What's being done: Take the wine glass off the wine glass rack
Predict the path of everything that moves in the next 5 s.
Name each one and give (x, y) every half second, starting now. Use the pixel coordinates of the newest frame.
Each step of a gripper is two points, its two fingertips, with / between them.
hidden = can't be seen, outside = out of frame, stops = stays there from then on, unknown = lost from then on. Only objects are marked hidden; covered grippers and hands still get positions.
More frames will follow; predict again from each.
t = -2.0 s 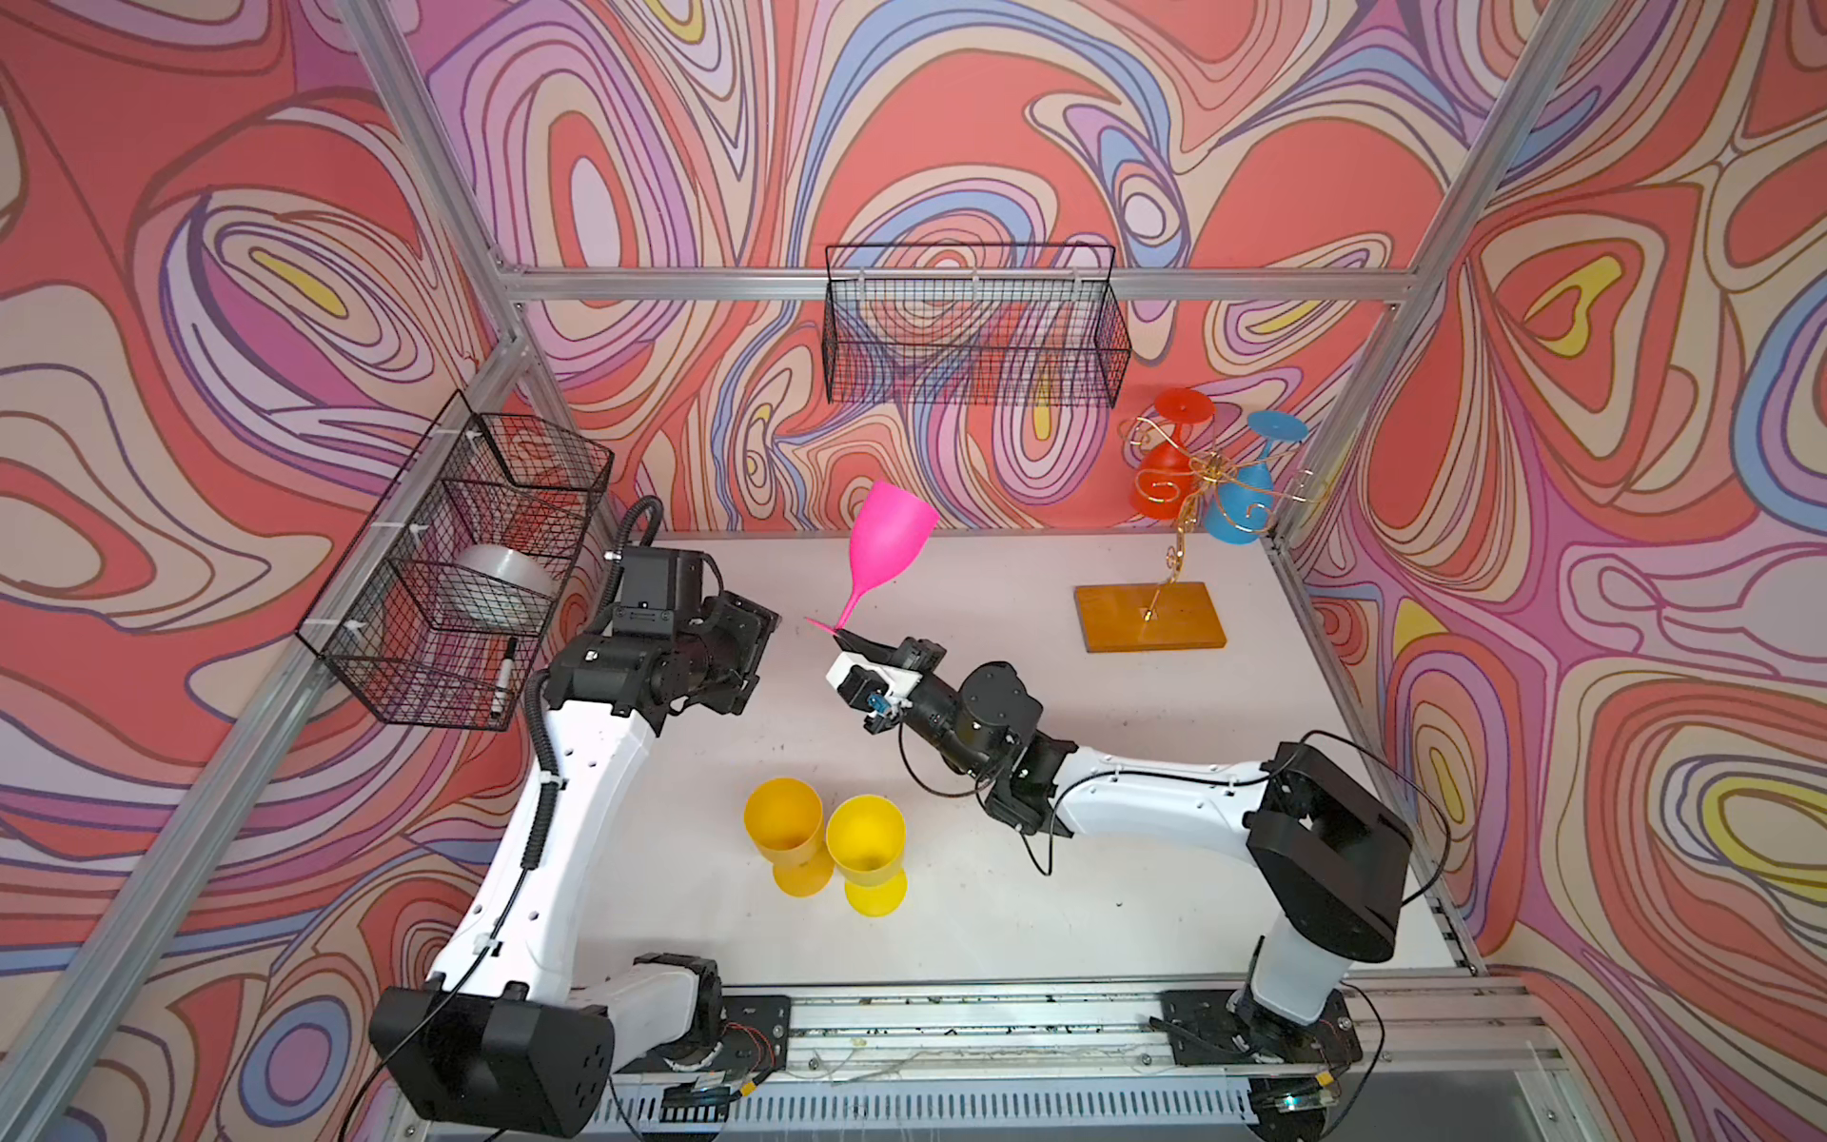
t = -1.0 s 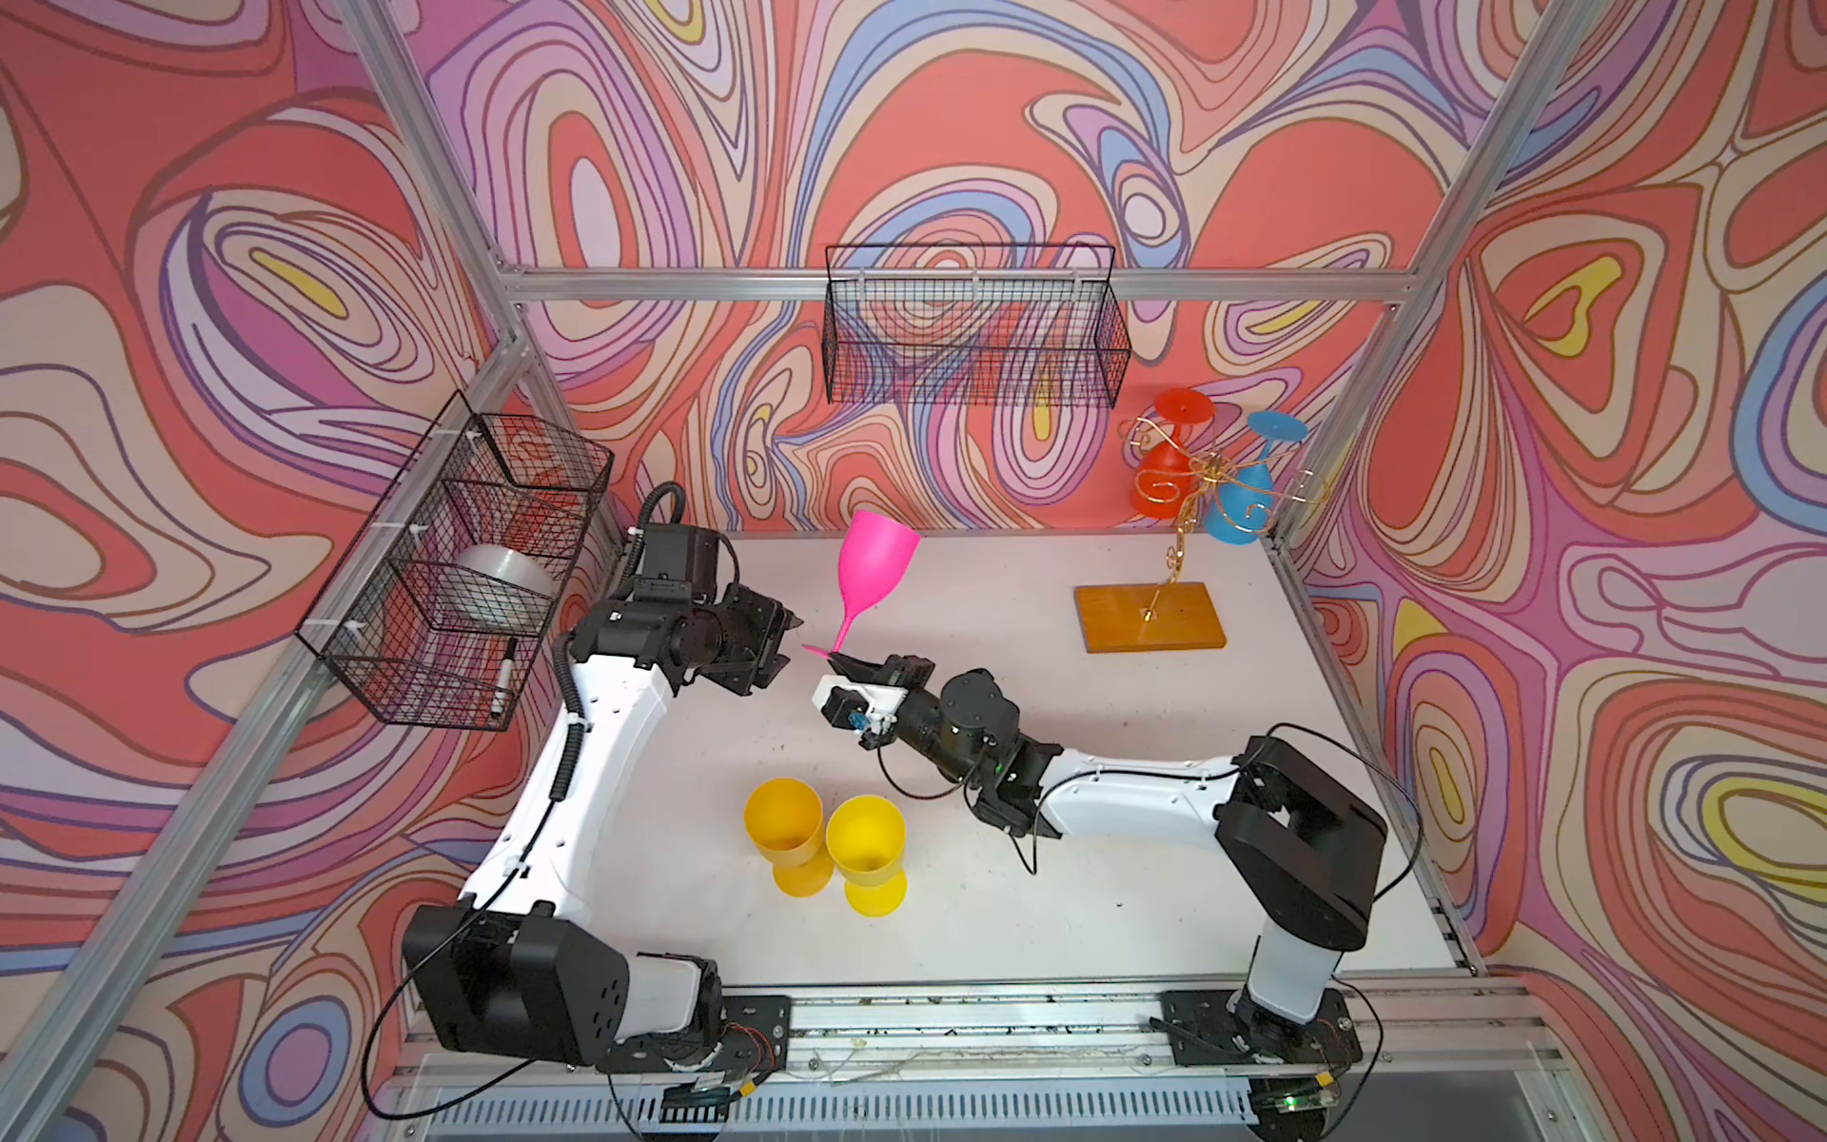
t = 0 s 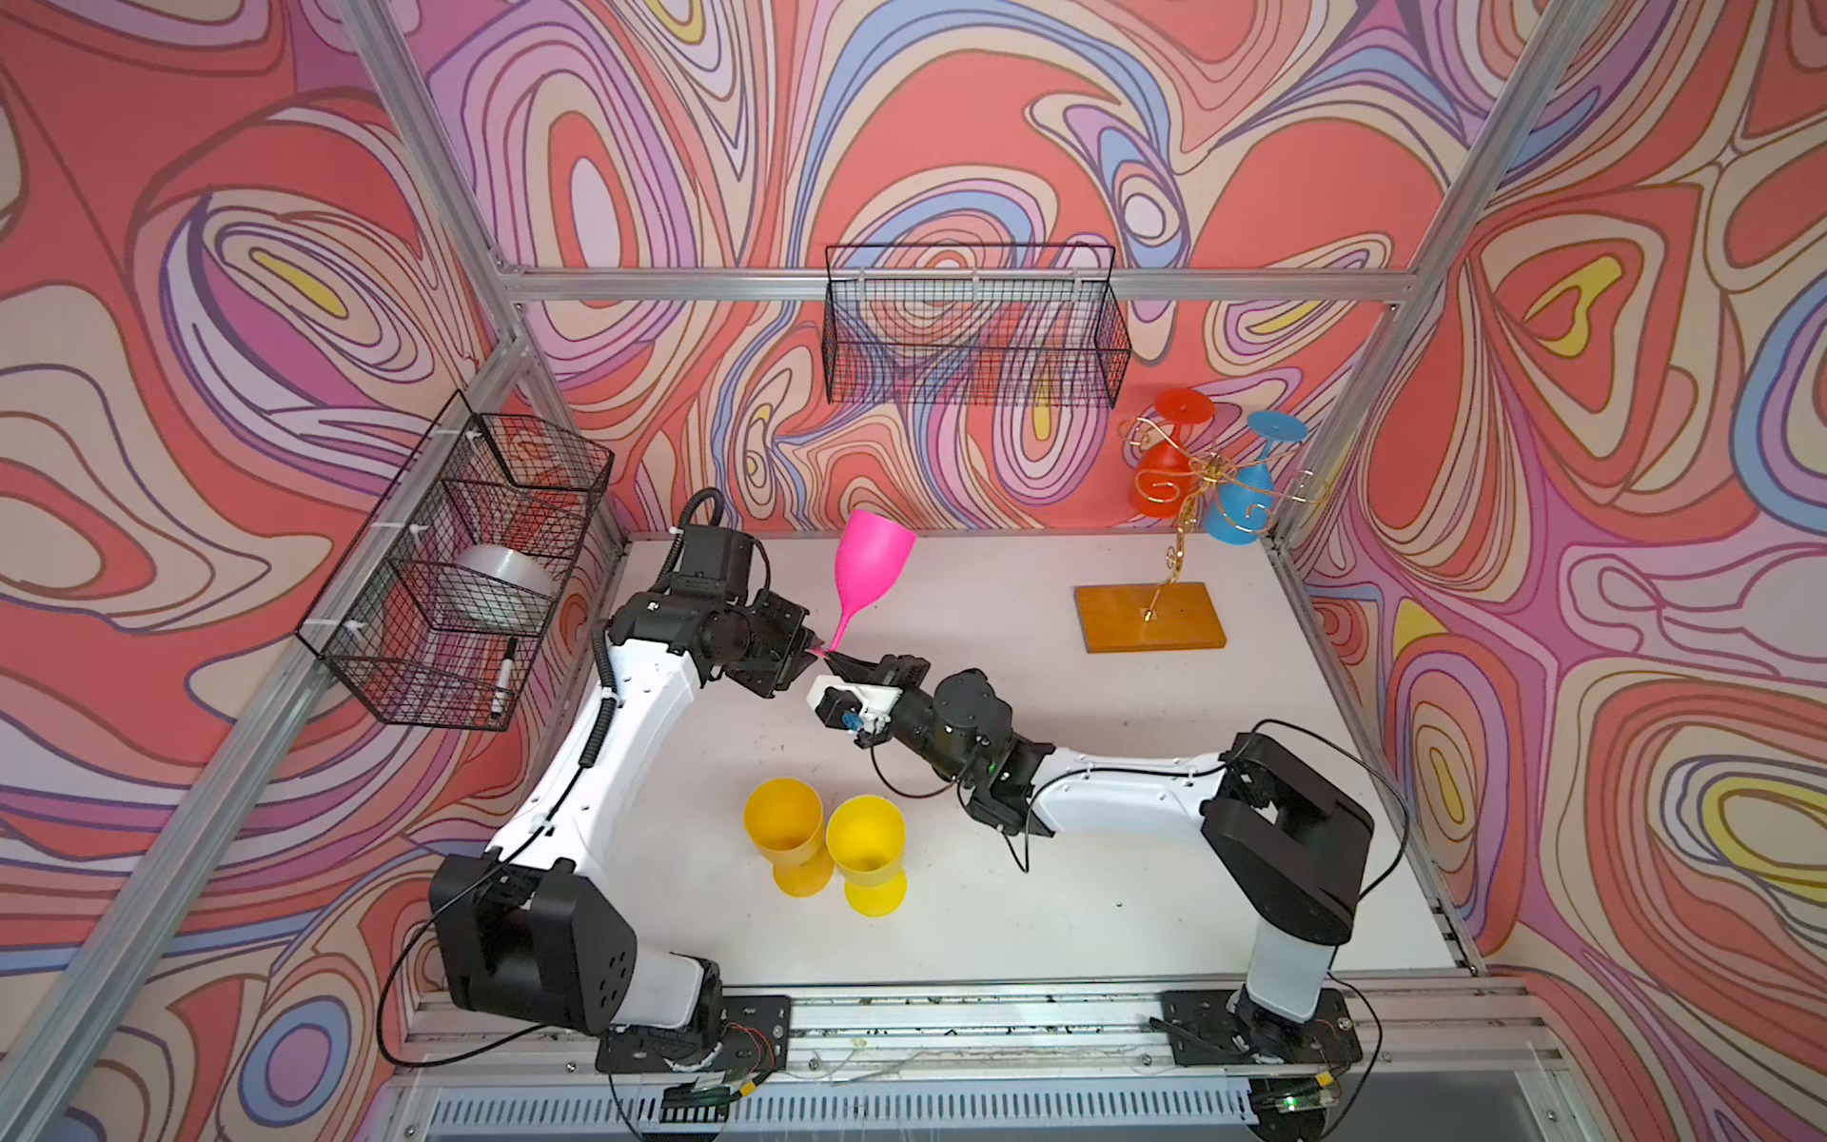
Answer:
pink wine glass: (868, 565) (878, 584) (851, 585) (836, 554) (839, 554) (871, 570) (881, 582) (880, 589) (875, 591) (907, 573) (976, 605)
robot's left gripper: (814, 657)/(820, 643) (819, 646)/(821, 644) (793, 645)/(794, 642) (784, 610)/(785, 608) (792, 602)/(792, 600) (809, 604)/(810, 602) (824, 610)/(825, 608) (822, 609)/(824, 607) (820, 605)/(822, 603) (803, 619)/(833, 591) (795, 612)/(833, 579)
robot's right gripper: (828, 657)/(828, 657) (827, 662)/(829, 659) (844, 668)/(868, 630) (841, 665)/(869, 630) (854, 617)/(886, 593) (884, 572)/(916, 559) (883, 588)/(909, 579) (870, 577)/(888, 574) (860, 577)/(860, 577) (895, 565)/(895, 565) (972, 601)/(972, 601)

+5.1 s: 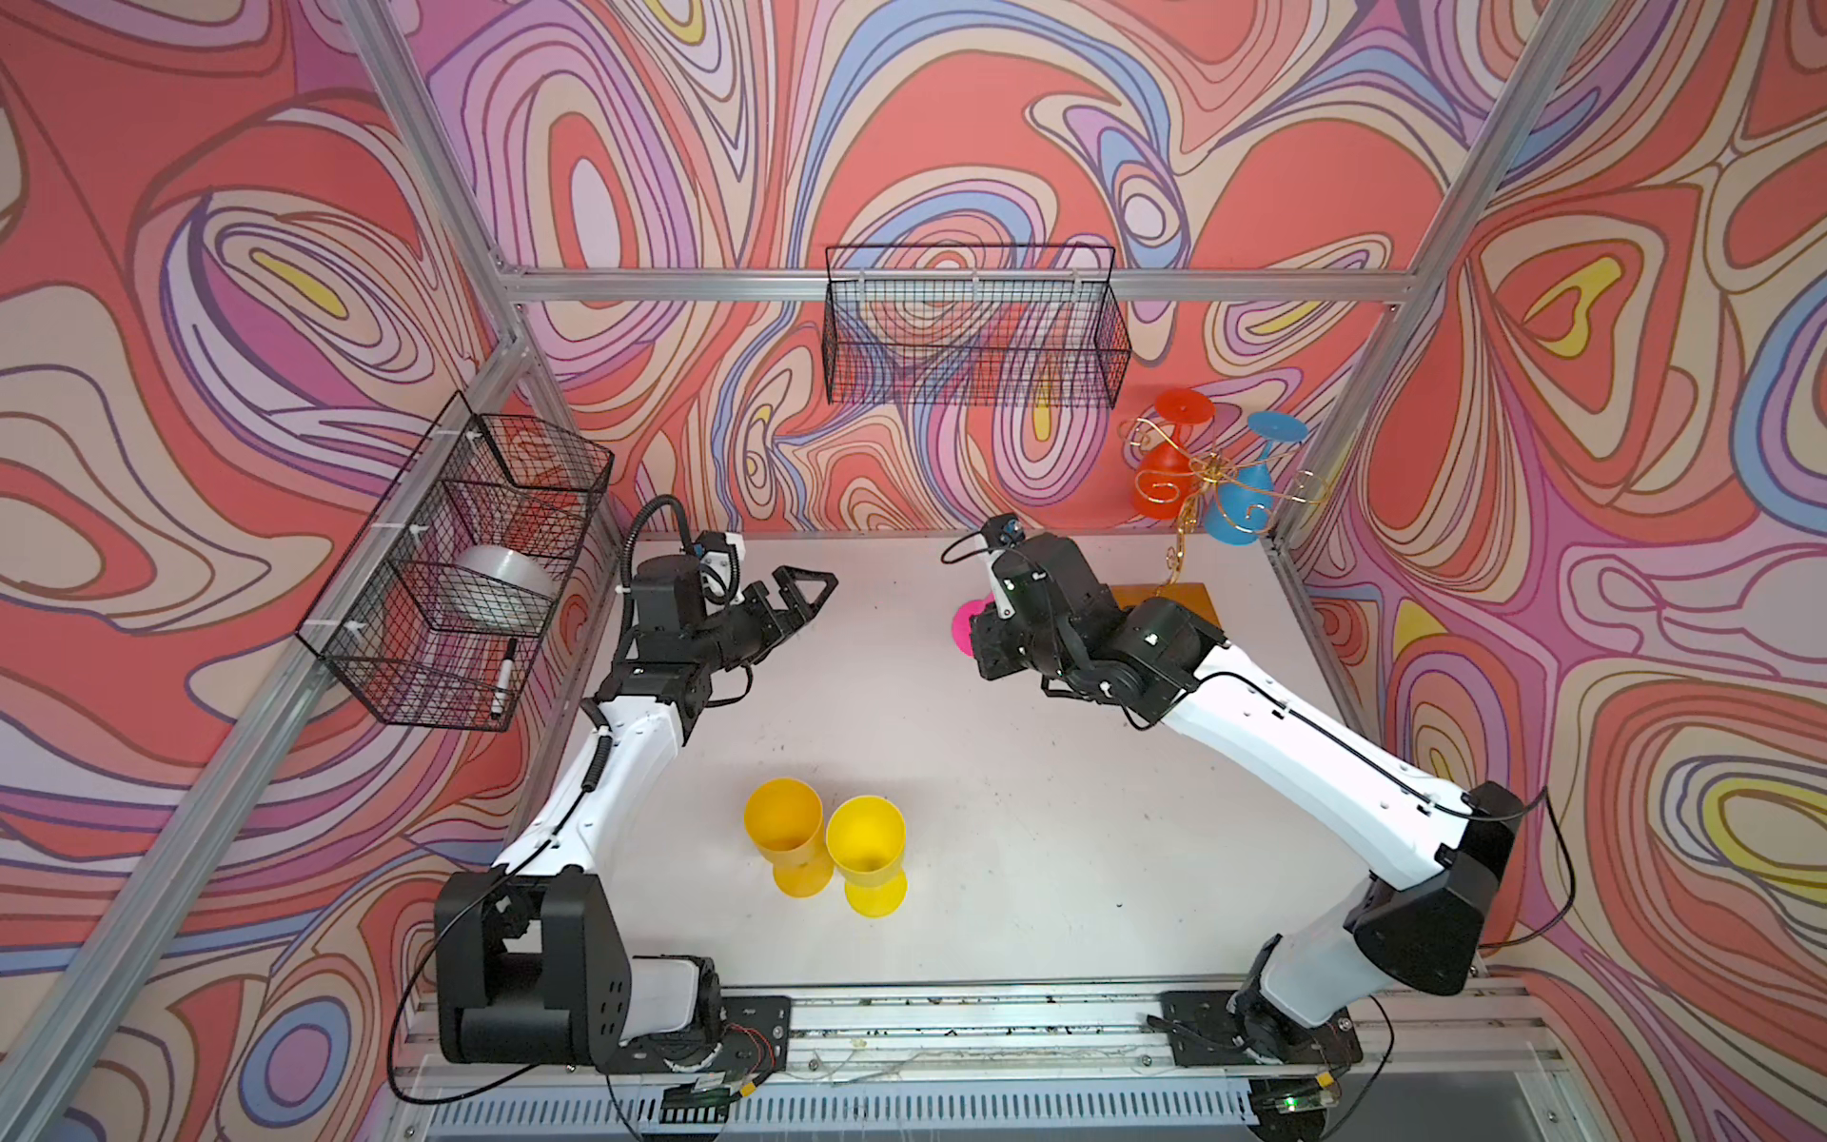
pink wine glass: (991, 614) (1019, 677) hidden hidden hidden (976, 854) stops
robot's right gripper: (982, 620)/(982, 620) (1004, 678)/(1004, 678) (990, 748)/(990, 748) (964, 811)/(964, 811) (951, 849)/(951, 849) (946, 869)/(946, 869) (938, 872)/(948, 865) (913, 840)/(947, 819) (925, 763)/(974, 735) (1015, 624)/(1071, 612) (1067, 538)/(1121, 538)

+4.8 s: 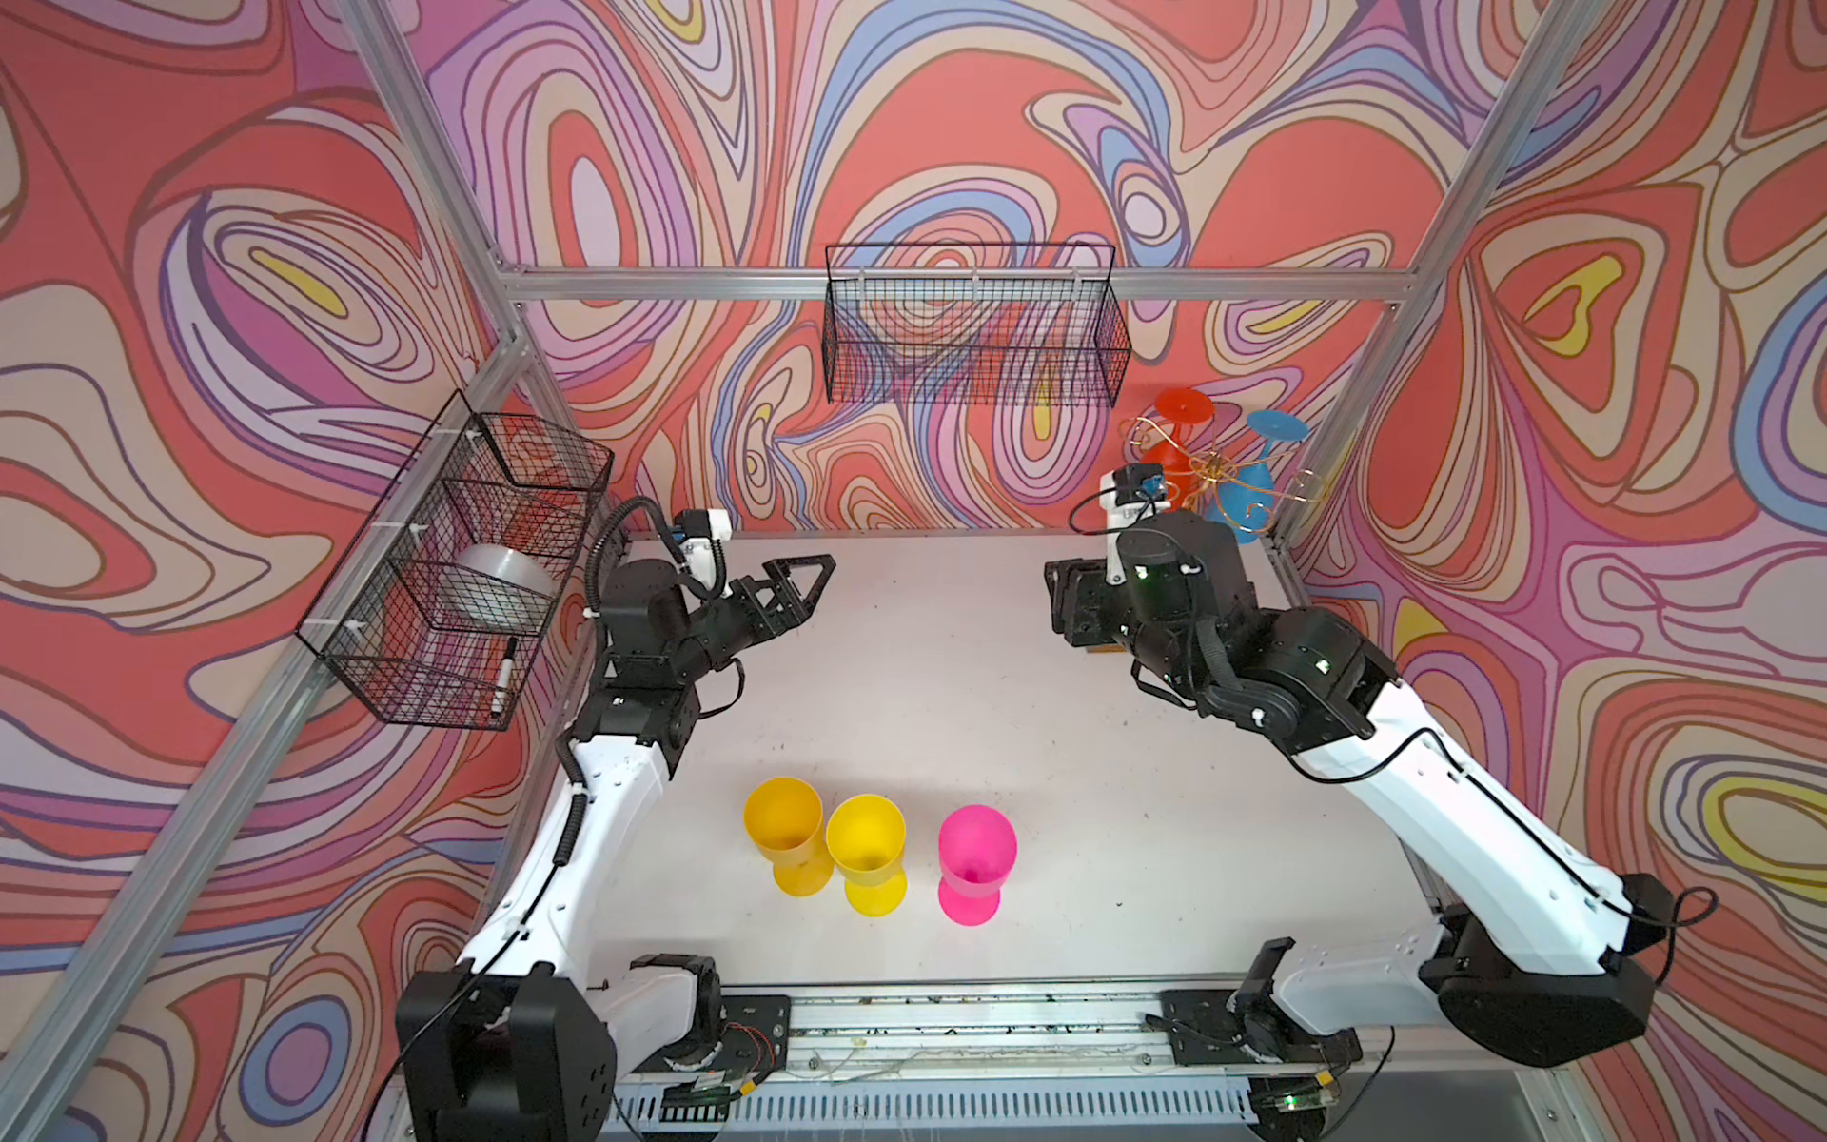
blue wine glass: (1250, 485) hidden (1250, 485) (1250, 485) (1250, 485) (1251, 486) (1254, 490) (1256, 497) (1260, 507) (1269, 529) (1256, 551)
red wine glass: (1168, 460) (1168, 460) (1168, 460) (1168, 460) (1168, 460) (1168, 460) (1169, 461) (1174, 466) (1177, 469) (1195, 478) (1197, 492)
robot's left gripper: (788, 583)/(831, 563) (811, 581)/(859, 582) (843, 584)/(893, 609) (877, 612)/(929, 655) (888, 620)/(939, 665) stops
robot's right gripper: (1048, 569)/(1104, 565) (1150, 463)/(1198, 481) (1314, 413)/(1340, 450) (1354, 413)/(1366, 449) (1329, 441)/(1337, 467) (1322, 467)/(1327, 486) (1314, 488)/(1315, 494) (1308, 501)/(1308, 501) (1302, 516)/(1302, 516) (1294, 527)/(1294, 529) (1251, 543)/(1251, 545)

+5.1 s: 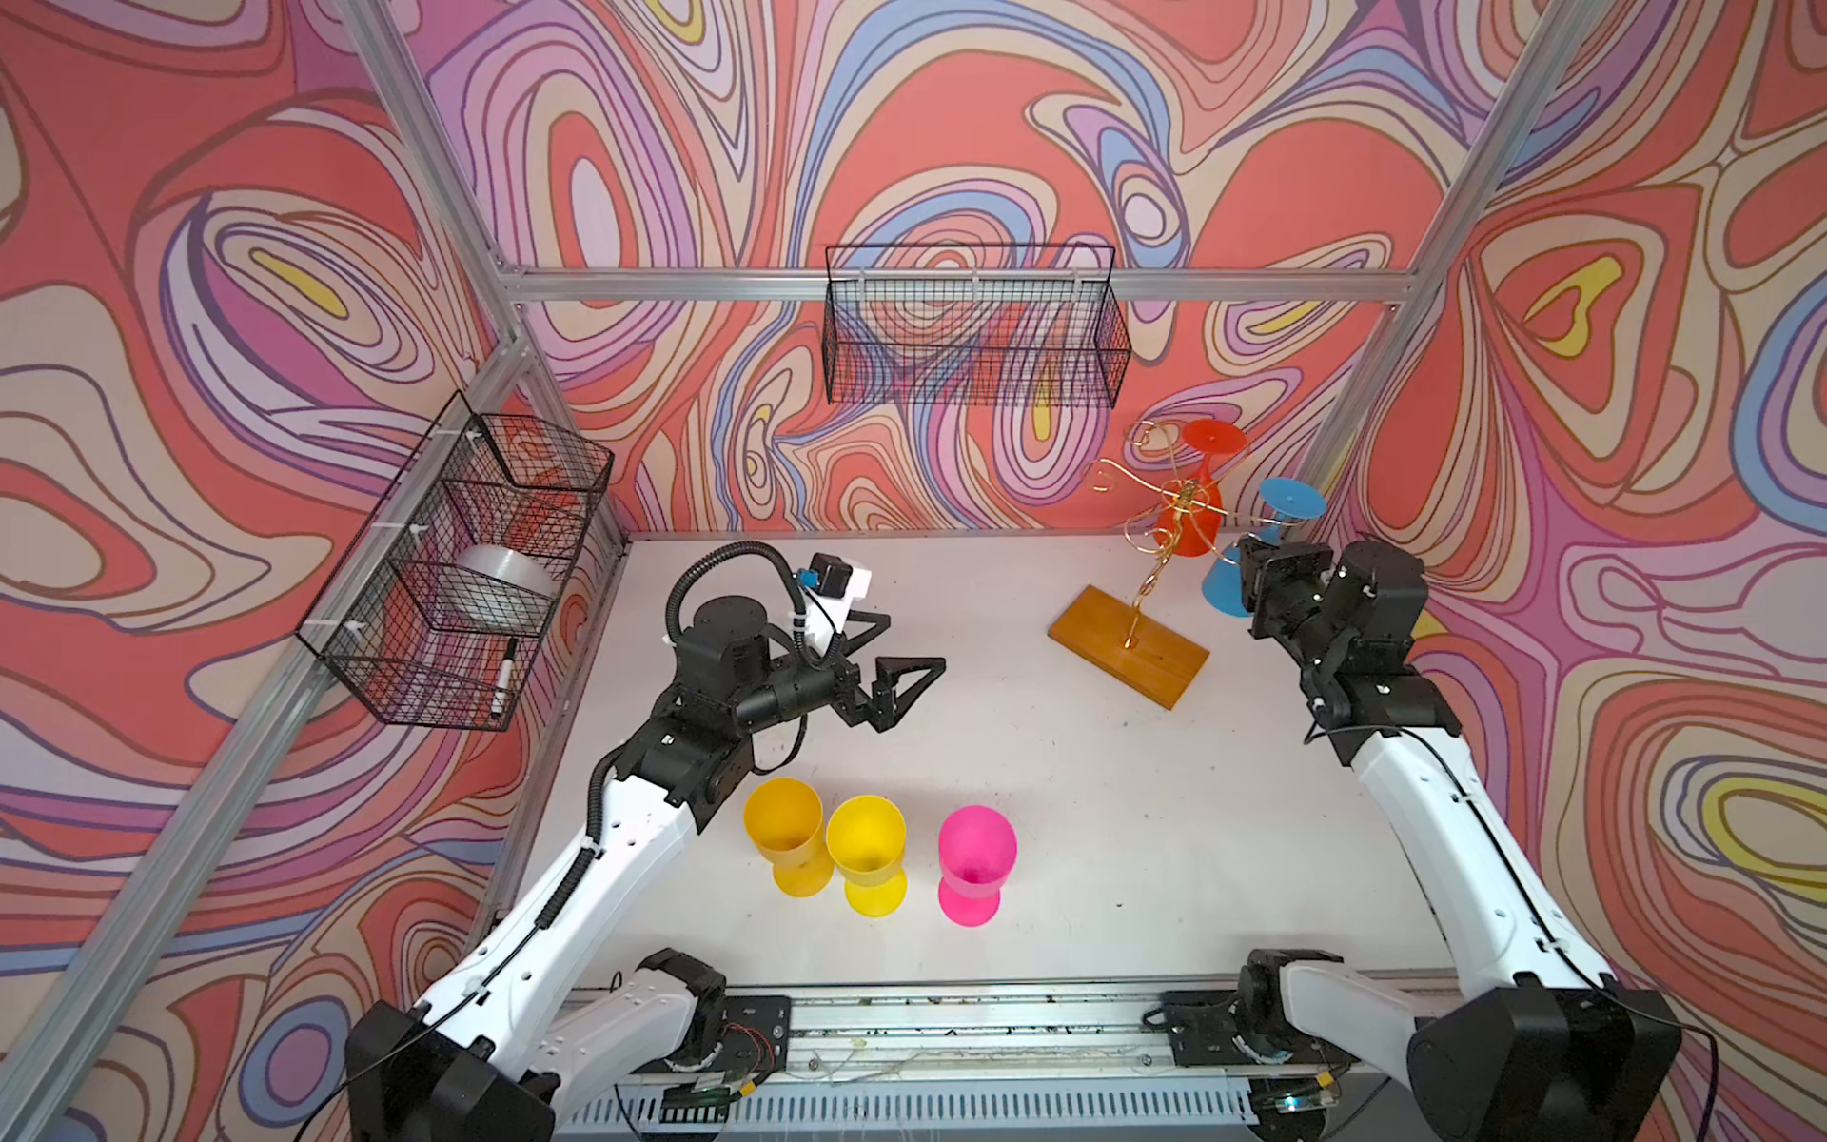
blue wine glass: (1253, 554) (1234, 553) (1215, 552) (1196, 551) stops
gold wire rack with wooden base: (1145, 602) (1132, 597) (1120, 591) stops
robot's right gripper: (1244, 540)/(1243, 543) (1186, 527)/(1186, 530) (1151, 518)/(1151, 549) (1175, 504)/(1180, 546) (1228, 502)/(1231, 540) (1252, 501)/(1248, 535) (1241, 499)/(1237, 519) (1247, 499)/(1245, 508) (1246, 504)/(1245, 509) (1254, 505)/(1250, 519) (1261, 503)/(1257, 521)

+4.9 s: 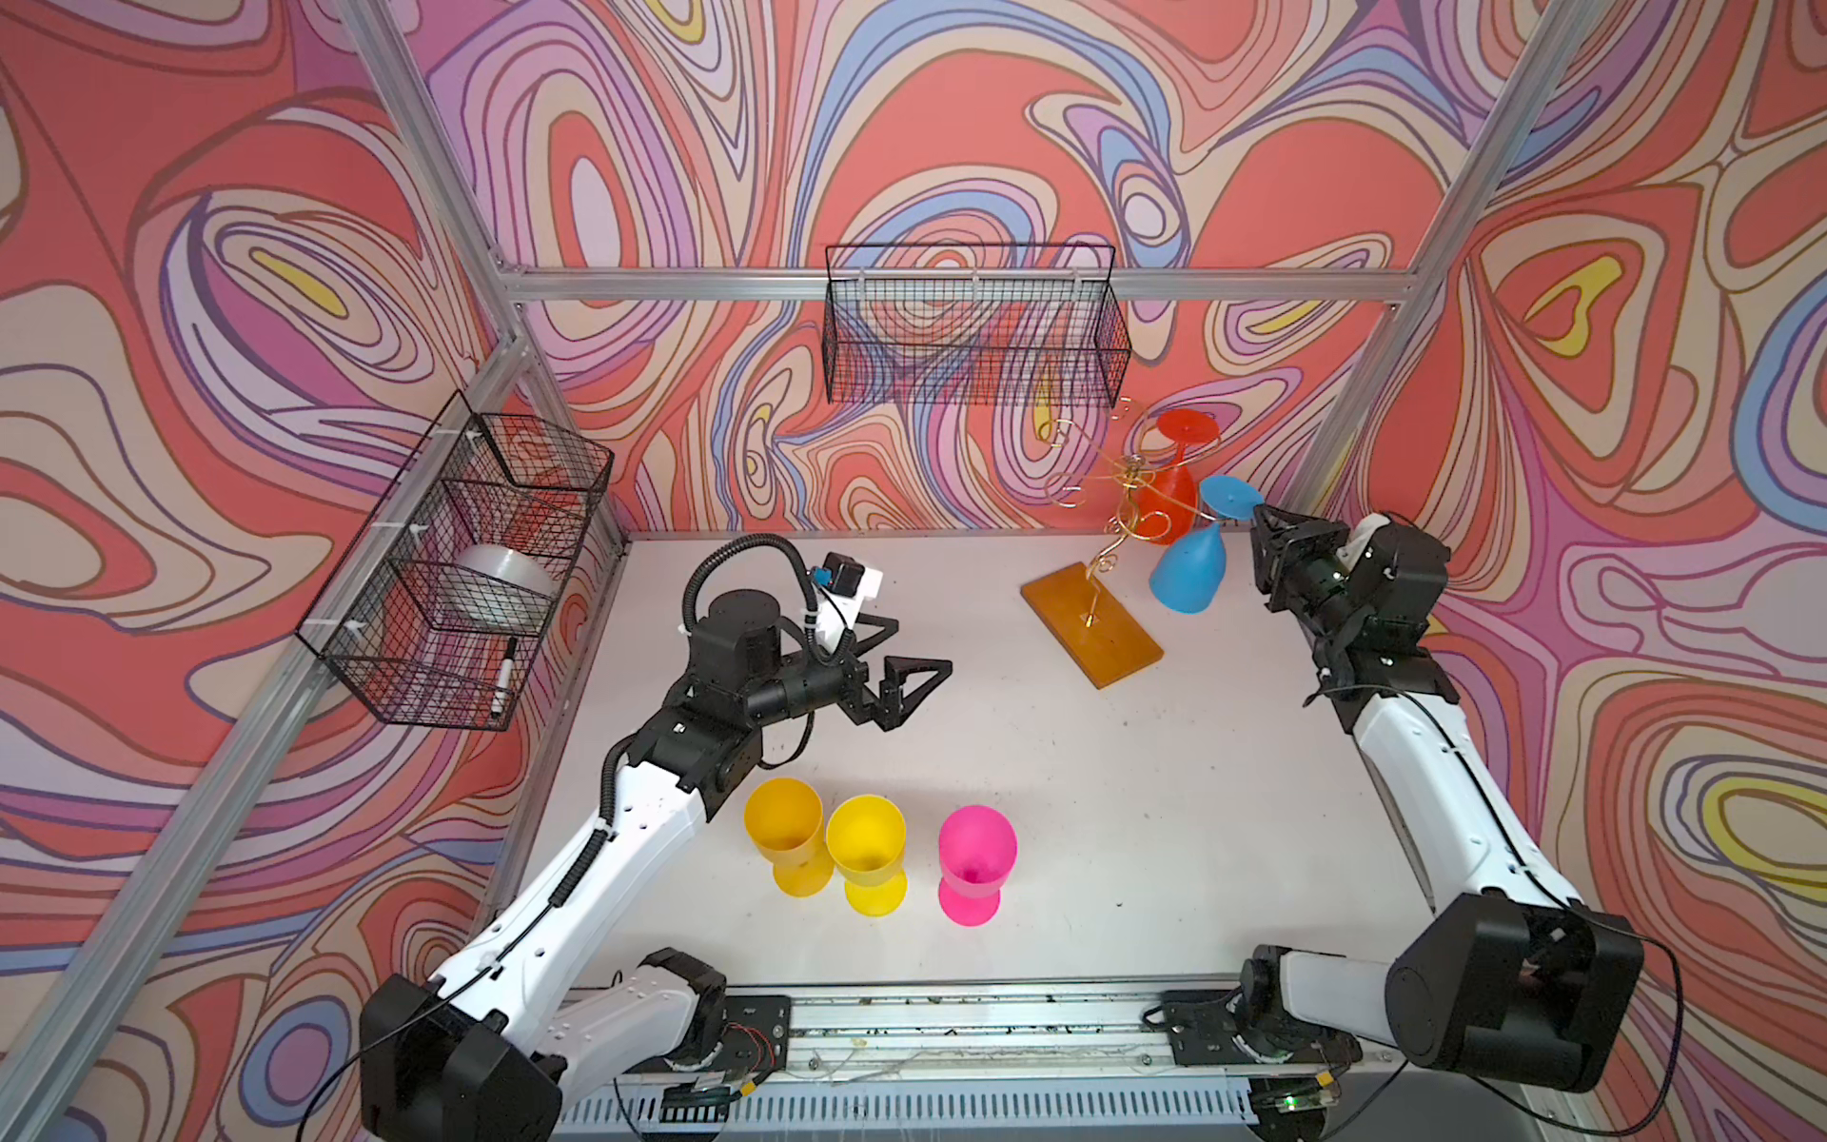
blue wine glass: (1199, 551) (1196, 554) (1196, 554) (1204, 549) (1208, 548) (1210, 551) (1196, 556) (1192, 539) (1192, 524) (1214, 518) (1259, 533)
robot's right gripper: (1260, 507)/(1257, 525) (1259, 493)/(1255, 512) (1252, 493)/(1250, 502) (1251, 492)/(1251, 492) (1257, 490)/(1257, 490) (1260, 495)/(1260, 495) (1238, 498)/(1238, 498) (1225, 486)/(1225, 486) (1231, 463)/(1231, 463) (1250, 460)/(1250, 460) (1298, 477)/(1298, 477)

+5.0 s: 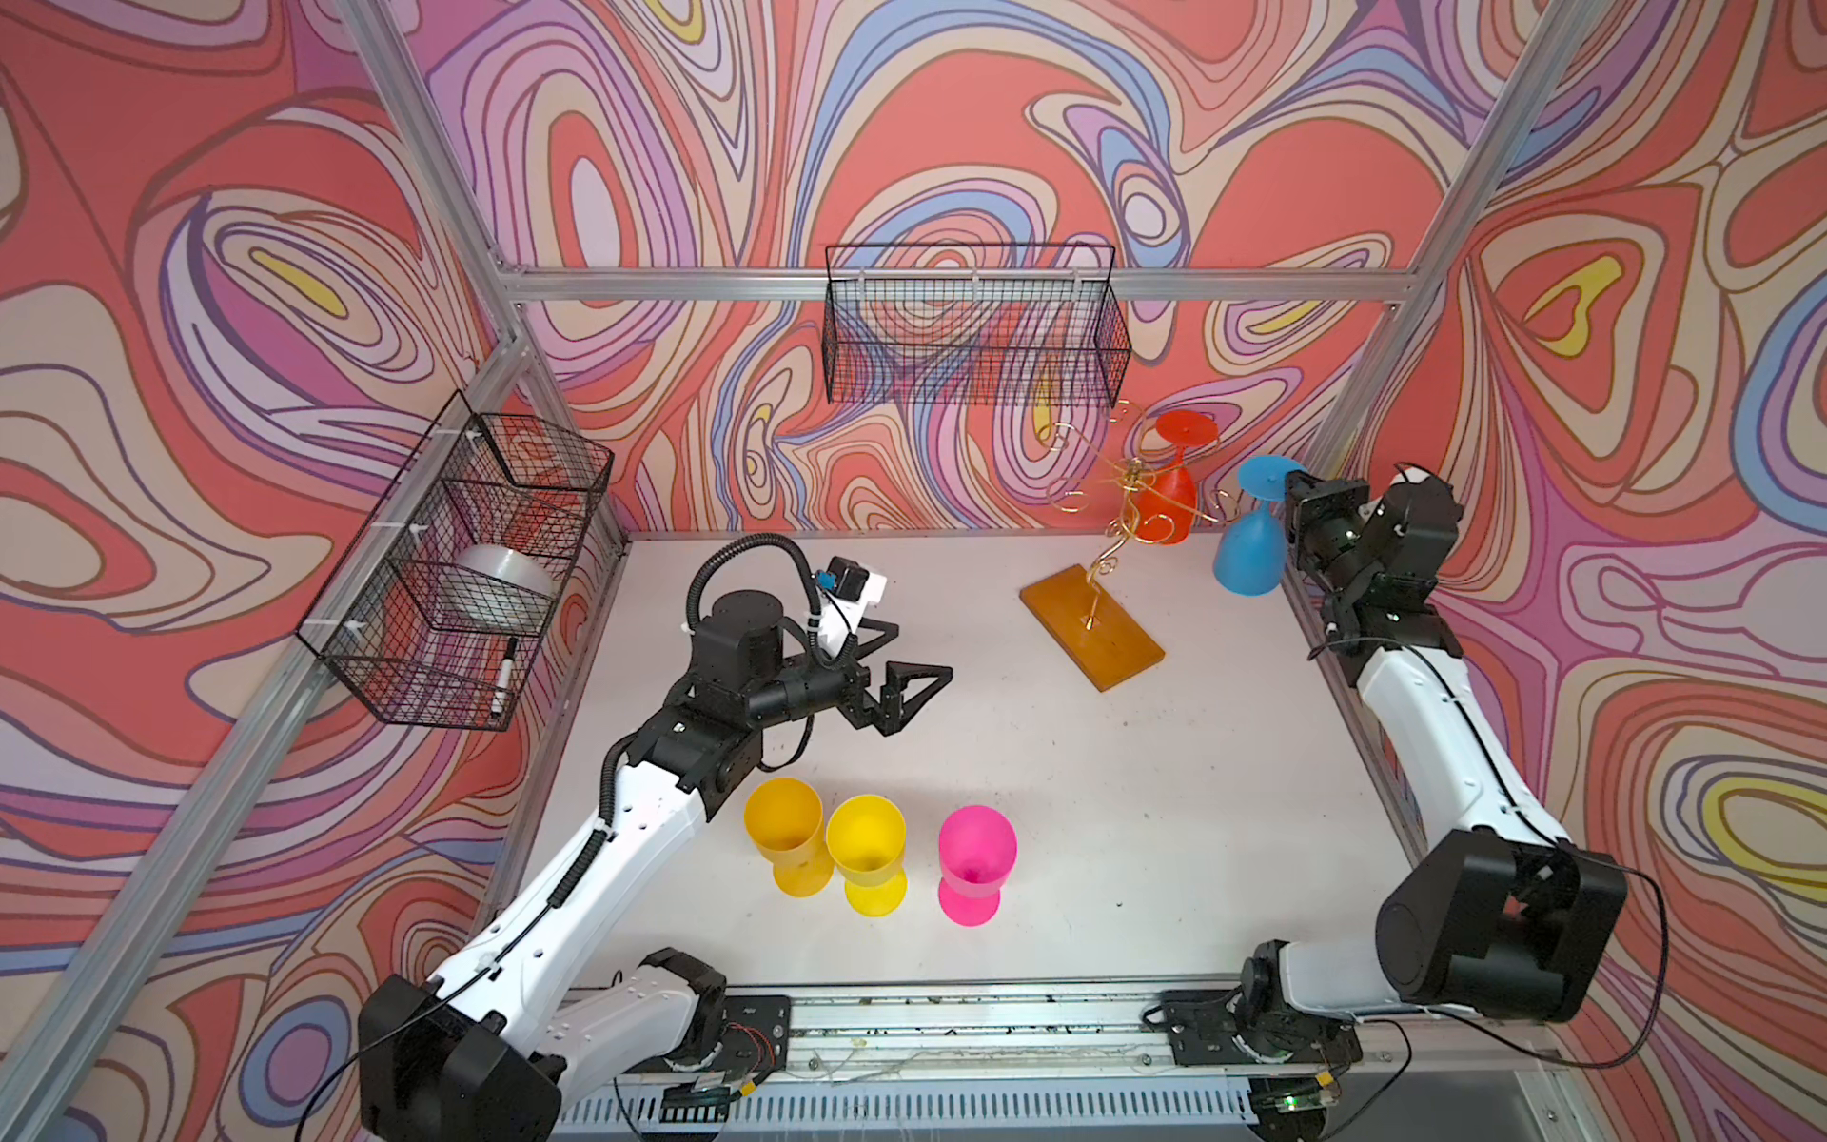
blue wine glass: (1256, 531) (1296, 568) (1267, 634) (1173, 674) (1074, 678) (966, 628) (902, 626) (885, 611) (873, 605) (876, 580) (868, 574)
robot's left gripper: (899, 632)/(948, 673) (899, 632)/(948, 673) (895, 628)/(946, 672) (886, 624)/(941, 667) (847, 612)/(911, 641) (807, 604)/(881, 623) (738, 611)/(815, 597) (735, 636)/(796, 593) (780, 659)/(812, 607) (789, 664)/(806, 618) (801, 664)/(814, 624)
robot's right gripper: (1294, 474)/(1294, 474) (1331, 512)/(1331, 512) (1285, 576)/(1285, 576) (1172, 616)/(1172, 616) (1057, 635)/(1057, 635) (940, 608)/(940, 608) (875, 631)/(875, 631) (860, 647)/(860, 647) (847, 660)/(847, 660) (842, 648)/(842, 648) (832, 654)/(832, 654)

